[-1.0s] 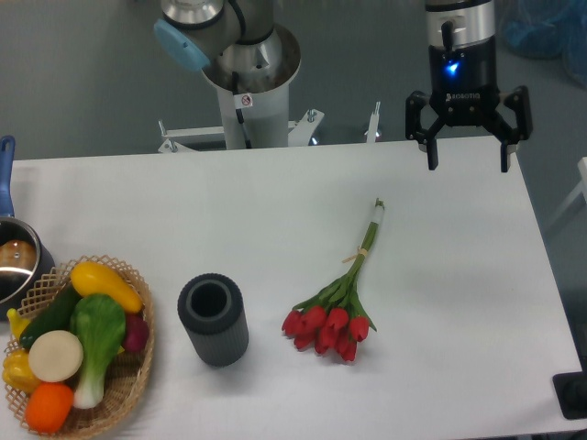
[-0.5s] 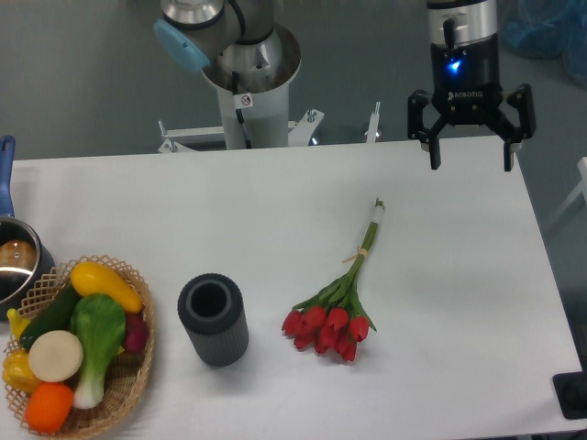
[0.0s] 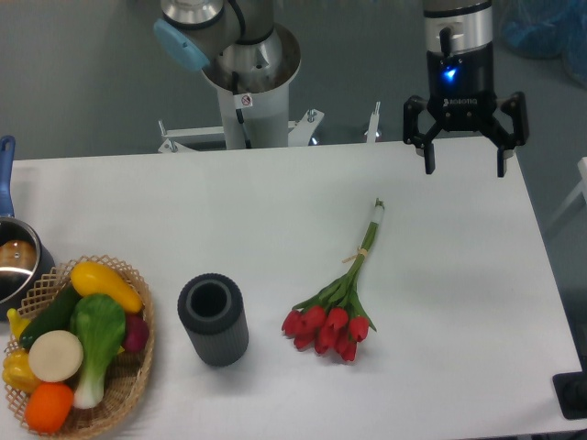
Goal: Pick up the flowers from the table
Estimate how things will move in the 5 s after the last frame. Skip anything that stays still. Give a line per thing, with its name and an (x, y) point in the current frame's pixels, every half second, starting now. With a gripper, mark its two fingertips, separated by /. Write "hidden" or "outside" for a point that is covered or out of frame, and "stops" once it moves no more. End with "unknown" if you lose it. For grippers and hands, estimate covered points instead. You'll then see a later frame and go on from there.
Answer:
red tulip bouquet: (340, 300) (340, 300) (340, 300) (340, 300) (340, 300) (340, 300) (340, 300) (340, 300) (341, 301) (346, 304) (356, 317)
gripper: (498, 173)/(433, 171) (476, 184)/(414, 179) (431, 217)/(377, 205) (409, 248)/(362, 232) (399, 259)/(355, 242) (387, 268)/(346, 247) (380, 271)/(341, 251) (373, 271)/(345, 257) (369, 271)/(349, 261) (366, 270)/(358, 266) (380, 274)/(374, 272)

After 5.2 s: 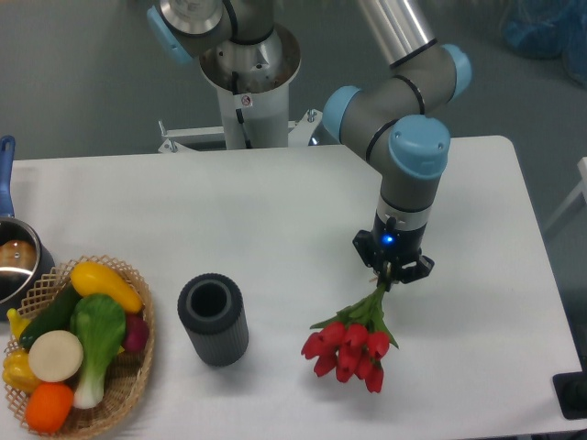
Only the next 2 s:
red tulip bouquet: (360, 324) (369, 344) (376, 346) (383, 337) (391, 330)
gripper: (388, 283)/(382, 280) (400, 307)/(393, 304) (402, 307)/(394, 304) (407, 302)/(398, 299) (410, 296)/(402, 293)

